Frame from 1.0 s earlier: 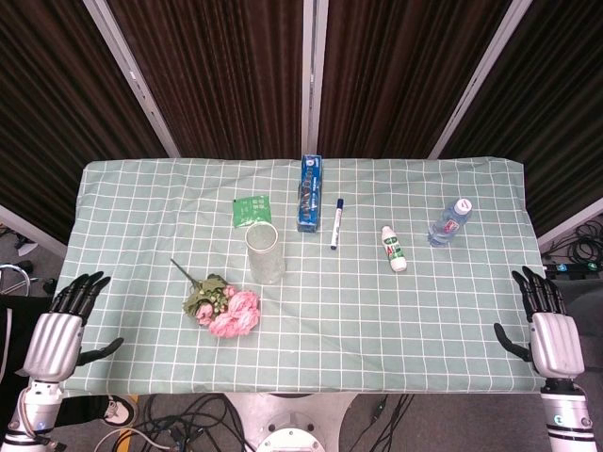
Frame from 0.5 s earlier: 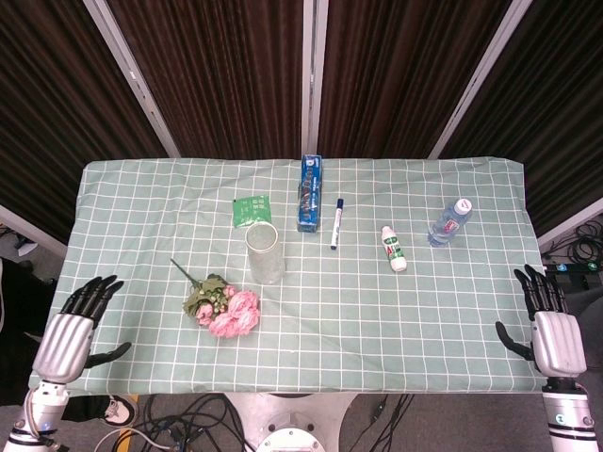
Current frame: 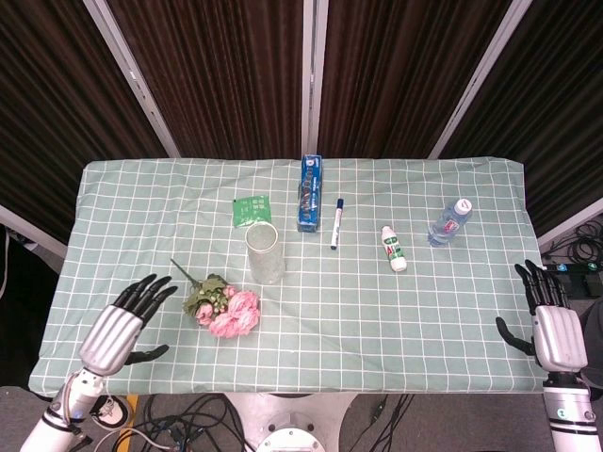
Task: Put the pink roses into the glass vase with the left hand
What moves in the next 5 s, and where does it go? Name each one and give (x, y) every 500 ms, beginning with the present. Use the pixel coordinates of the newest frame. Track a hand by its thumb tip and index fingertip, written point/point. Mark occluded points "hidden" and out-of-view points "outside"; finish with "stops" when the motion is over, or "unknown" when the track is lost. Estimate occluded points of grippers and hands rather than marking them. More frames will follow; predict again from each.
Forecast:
pink rose bouquet: (222, 305) (222, 305) (222, 305) (222, 305) (222, 305) (221, 304) (213, 305) (196, 311) (164, 288) (121, 220) (162, 176)
left robot hand: (168, 347)/(177, 287) (211, 346)/(235, 290) (222, 341)/(253, 288) (229, 339)/(264, 290) (230, 337)/(265, 291) (232, 335)/(263, 297) (228, 333)/(253, 305) (219, 329)/(236, 302) (180, 295)/(190, 267) (142, 206)/(131, 194) (186, 159)/(170, 149)

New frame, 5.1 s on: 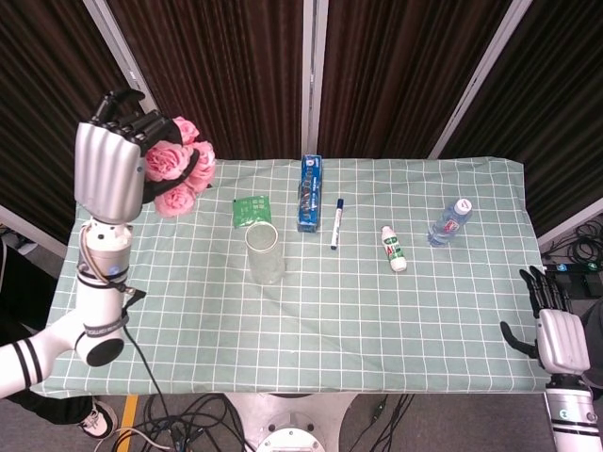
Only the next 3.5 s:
pink rose bouquet: (173, 168) (216, 191) (241, 205) (255, 210) (261, 225) (275, 222) stops
left robot hand: (197, 151)/(181, 141) (237, 170)/(218, 159) (259, 181)/(242, 169) (272, 182)/(256, 168) (276, 203)/(266, 188) (268, 212)/(257, 140) (180, 228)/(161, 166) (145, 305)/(136, 253)
right robot hand: (502, 322)/(520, 270) (504, 325)/(523, 273) (505, 327)/(524, 275) (507, 328)/(527, 278) (505, 326)/(525, 274) (504, 324)/(524, 273) (489, 321)/(503, 269) (479, 320)/(490, 269)

